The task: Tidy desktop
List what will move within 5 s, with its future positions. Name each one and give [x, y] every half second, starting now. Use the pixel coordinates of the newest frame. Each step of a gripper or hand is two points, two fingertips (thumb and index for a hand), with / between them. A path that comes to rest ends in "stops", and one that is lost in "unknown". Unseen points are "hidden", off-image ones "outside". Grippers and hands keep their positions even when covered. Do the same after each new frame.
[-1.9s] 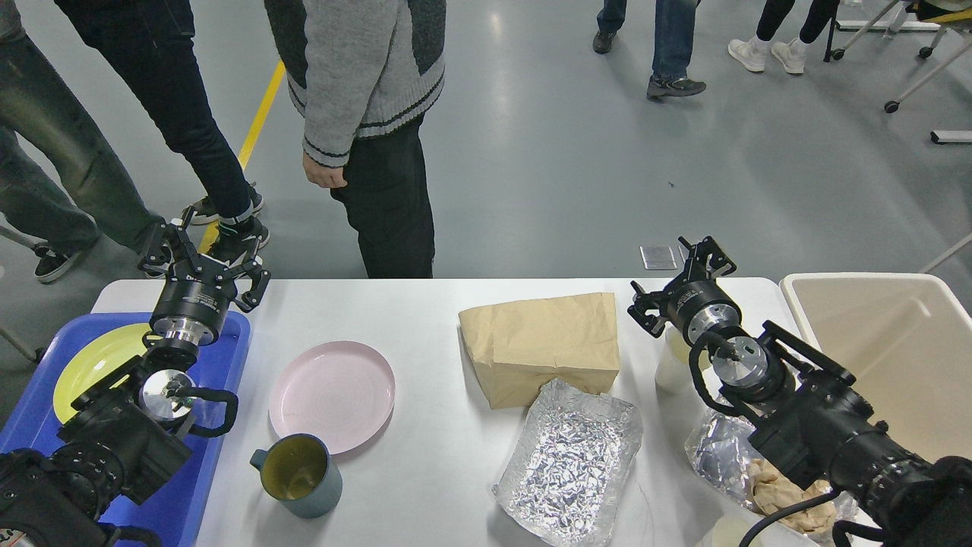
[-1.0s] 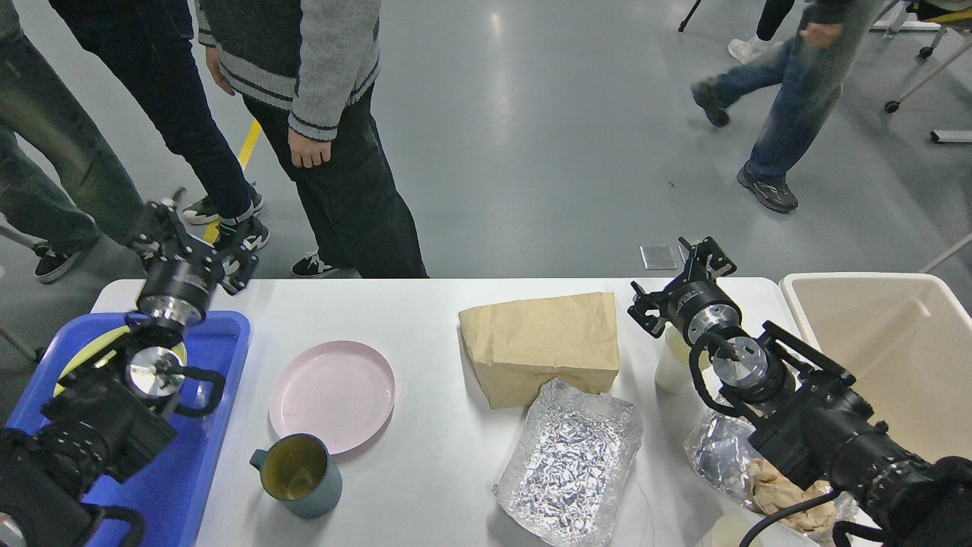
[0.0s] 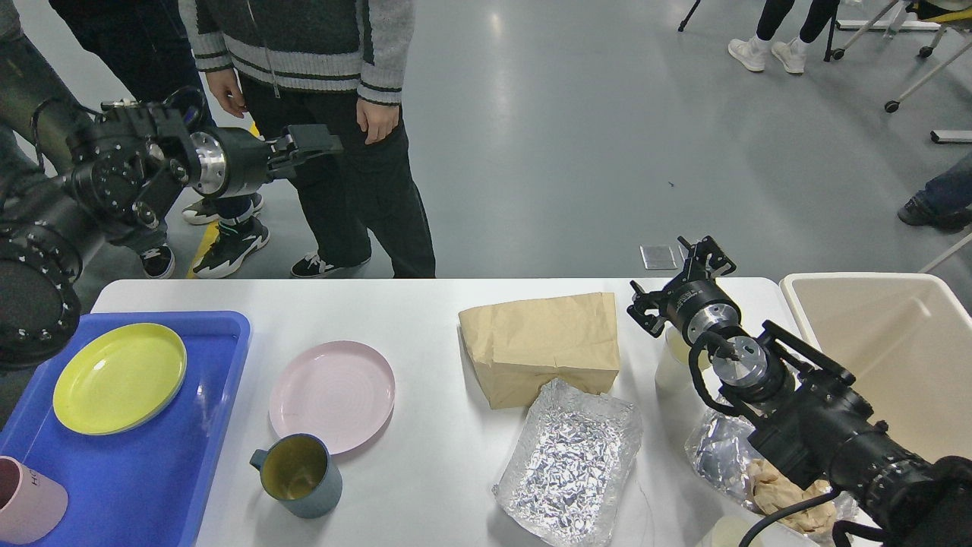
human hand on the right: [361, 129]/[368, 143] [381, 72]/[381, 84] [395, 23]/[396, 30] outside outside outside outside outside outside outside outside
robot's left gripper: [339, 141]/[295, 164] [319, 211]/[265, 218] [388, 349]/[335, 362] [425, 204]/[363, 209] [459, 279]/[397, 275] [372, 411]/[300, 406] [292, 468]/[222, 456] [271, 488]/[204, 475] [270, 488]/[206, 480] [273, 476]/[208, 472] [272, 463]/[207, 460]

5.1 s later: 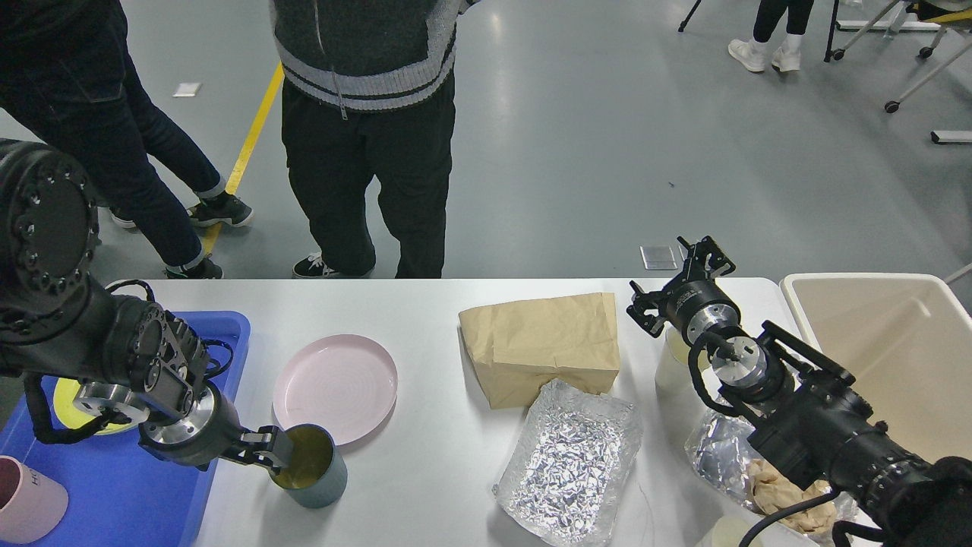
teal mug: [308, 465] [308, 465] [308, 465] [308, 465] [304, 466] [290, 477] [285, 477] [257, 419] [198, 349] [166, 364] [144, 434]
human hand on the right: outside outside outside outside outside outside [359, 43]/[368, 59] [332, 55]/[330, 88] [321, 37]/[321, 69] [326, 25]/[323, 57] [330, 42]/[321, 83]
robot's left gripper: [273, 464]/[208, 460] [304, 466]/[242, 467] [308, 473]/[247, 475] [303, 472]/[251, 473] [276, 472]/[249, 473] [259, 474]/[259, 474] [258, 478]/[257, 478] [220, 422]/[220, 422] [149, 323]/[148, 323] [129, 386]/[128, 386] [105, 463]/[104, 463]

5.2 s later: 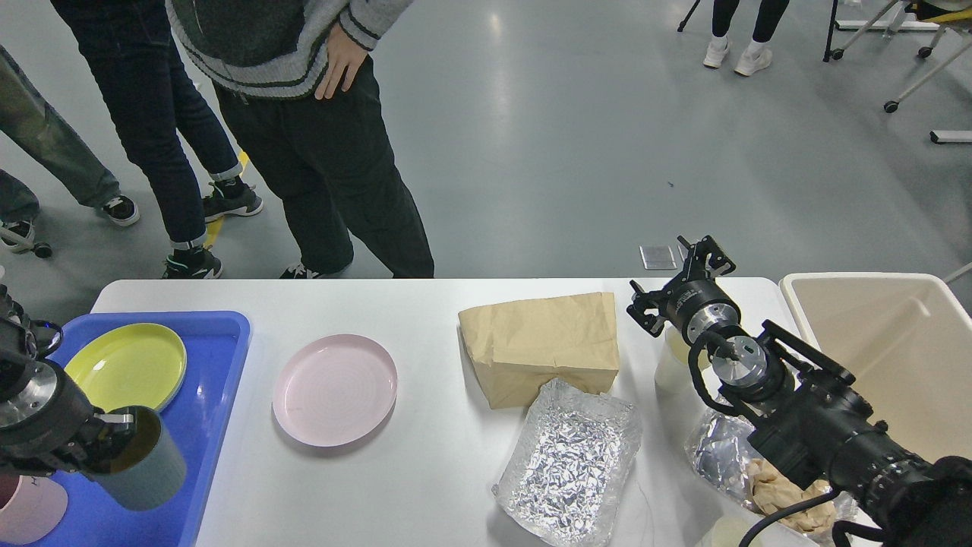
teal mug: [135, 459] [116, 482] [110, 483] stops
pink plate: [336, 391] [336, 391] [336, 391] [336, 391] [336, 391] [336, 391] [336, 391] [336, 391] [335, 391] [337, 407] [349, 433]
human hand on the right: [330, 53]/[317, 97] [351, 51]/[332, 94] stops
robot's left gripper: [93, 474]/[91, 474] [78, 496]/[72, 498] [123, 450]/[49, 467] [133, 370]/[57, 392] [259, 311]/[198, 336] [298, 369]/[241, 392] [311, 401]/[256, 423] [305, 420]/[255, 440] [294, 428]/[271, 436] [288, 433]/[277, 437] [282, 440]/[282, 440]

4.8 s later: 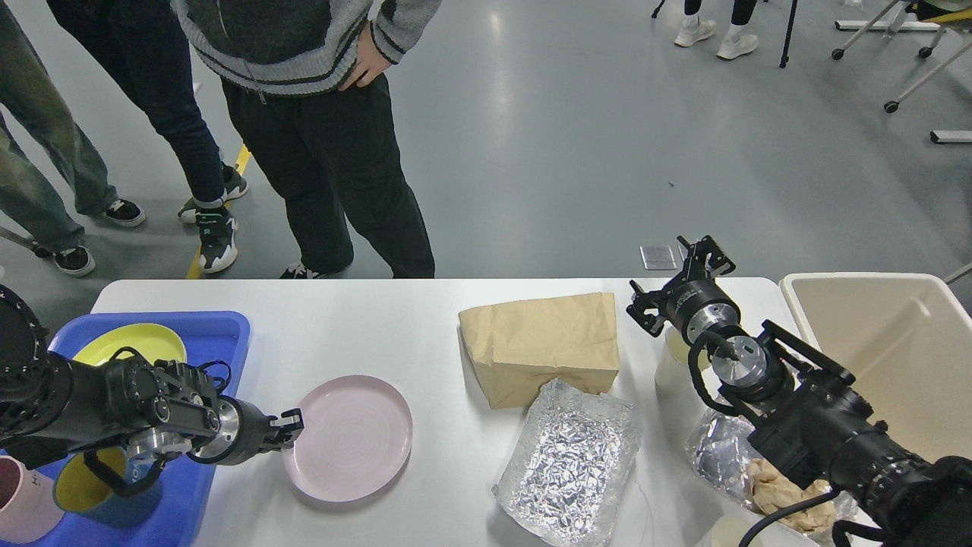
pink plate: [348, 438] [352, 424] [306, 351] [199, 339] [96, 371] [71, 340] [89, 330] [106, 324] [106, 337] [107, 342] [116, 374]
human hand on the right: [357, 49]/[339, 91] [357, 49]/[339, 91] [357, 49]/[339, 91] [357, 49]/[339, 91] [357, 49]/[339, 91] [357, 49]/[339, 91] [357, 49]/[339, 91] [357, 49]/[339, 91] [357, 49]/[339, 91] [354, 49]/[335, 91] [333, 48]/[314, 89]
robot's left gripper: [282, 439]/[282, 440] [284, 430]/[284, 430] [225, 339]/[225, 339] [107, 355]/[107, 355] [4, 394]/[4, 394] outside [26, 363]/outside [61, 341]/outside [60, 354]/outside stops

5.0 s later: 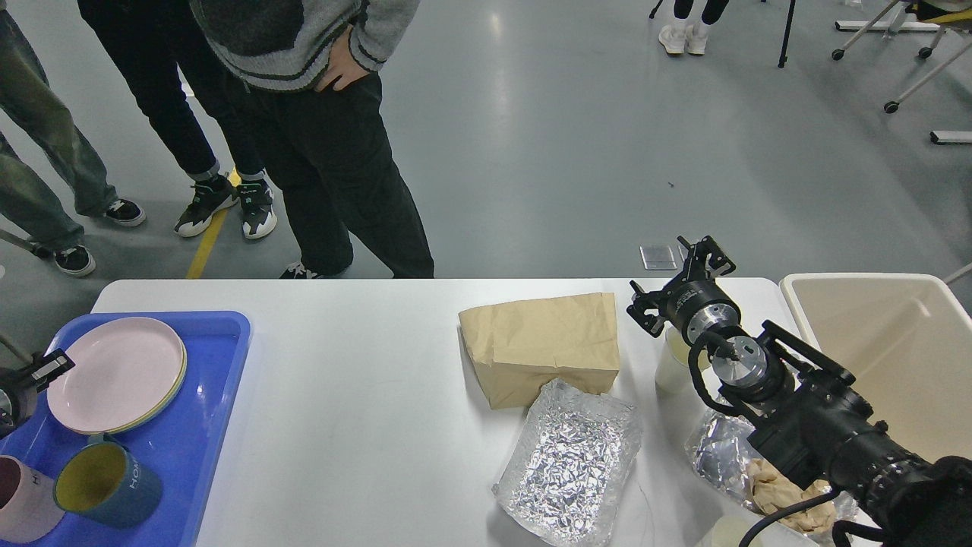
human hand on the right: [334, 49]/[316, 90] [299, 46]/[284, 82] [320, 39]/[302, 75] [347, 36]/[326, 71] [440, 27]/[422, 56] [445, 20]/[428, 46] [380, 11]/[368, 37] [378, 4]/[370, 23] [452, 2]/[449, 13] outside outside
robot's left gripper: [60, 359]/outside [64, 356]/outside [115, 241]/[86, 295] [216, 161]/[212, 224] [199, 91]/[257, 142] [220, 90]/[285, 132] [301, 165]/[356, 202] [314, 210]/[367, 244] [289, 221]/[345, 250] [267, 215]/[327, 239] [267, 215]/[327, 239]

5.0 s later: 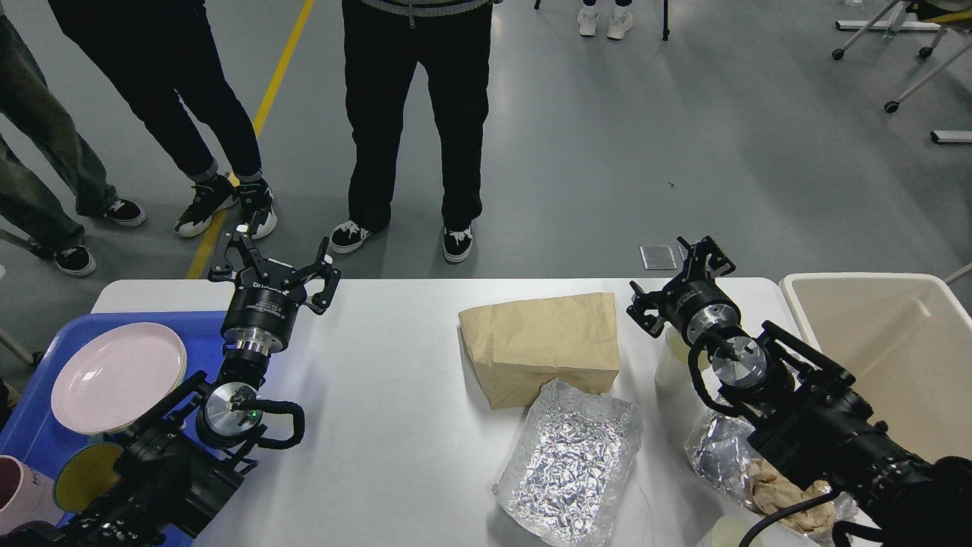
human hand on the right: outside [408, 2]/[403, 13] [370, 3]/[367, 12] outside outside outside outside outside outside outside outside
robot's right gripper: [680, 242]/[637, 282] [680, 242]/[637, 282] [682, 223]/[639, 264] [770, 107]/[738, 165] [787, 123]/[800, 179] [724, 168]/[765, 209] [595, 261]/[654, 286] [588, 361]/[657, 375] [592, 380]/[662, 395] stops

